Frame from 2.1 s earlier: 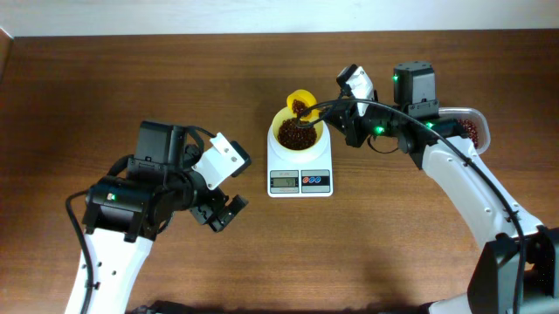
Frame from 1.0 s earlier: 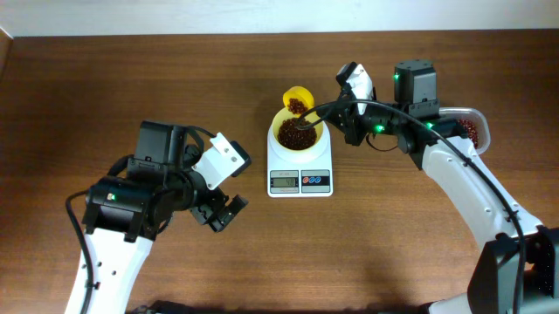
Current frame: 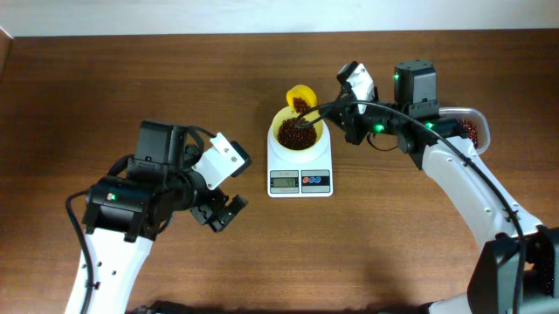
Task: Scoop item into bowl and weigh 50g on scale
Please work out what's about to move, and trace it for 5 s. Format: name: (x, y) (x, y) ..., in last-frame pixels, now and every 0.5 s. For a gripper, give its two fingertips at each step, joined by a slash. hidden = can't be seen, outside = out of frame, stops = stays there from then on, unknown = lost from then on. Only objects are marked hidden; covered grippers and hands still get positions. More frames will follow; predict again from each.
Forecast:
yellow measuring scoop: (315, 104) (314, 105) (321, 103) (319, 103) (318, 104) (317, 103) (317, 102) (351, 106) (438, 119) (484, 122) (480, 117)
robot's right gripper: (321, 110)/(321, 110) (320, 111)/(320, 110) (323, 108)/(323, 108) (323, 109)/(323, 109) (322, 110)/(322, 110) (319, 112)/(319, 111) (319, 112)/(319, 112) (336, 99)/(336, 99) (432, 128)/(432, 128) (474, 126)/(474, 126) (480, 119)/(480, 119)

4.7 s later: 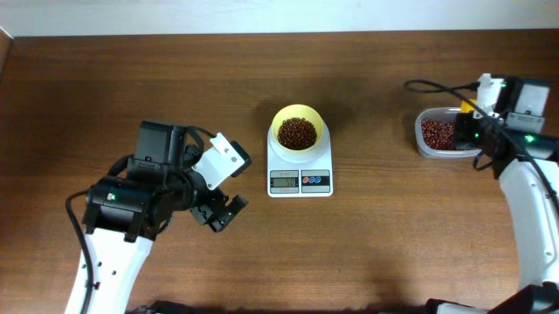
yellow measuring scoop: (479, 117) (480, 117) (402, 197) (407, 201) (412, 204) (410, 211) (409, 217) stops
robot's right gripper: (469, 123)/(469, 123) (465, 123)/(465, 123) (397, 196)/(397, 196) (394, 207)/(394, 207) (408, 206)/(434, 227) (423, 135)/(461, 150) (402, 143)/(436, 151) (368, 205)/(408, 177) (372, 224)/(413, 199) (370, 222)/(411, 199) (391, 206)/(438, 192)

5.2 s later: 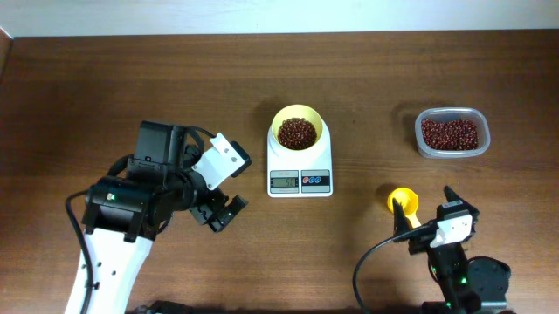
robot's left gripper: (215, 167)/(246, 204) (215, 167)/(246, 204) (215, 167)/(246, 204) (215, 167)/(246, 204) (213, 164)/(245, 200) (151, 191)/(203, 211) (165, 189)/(213, 202) (183, 181)/(228, 194) (171, 186)/(218, 195) (173, 192)/(219, 199) (174, 192)/(219, 199)

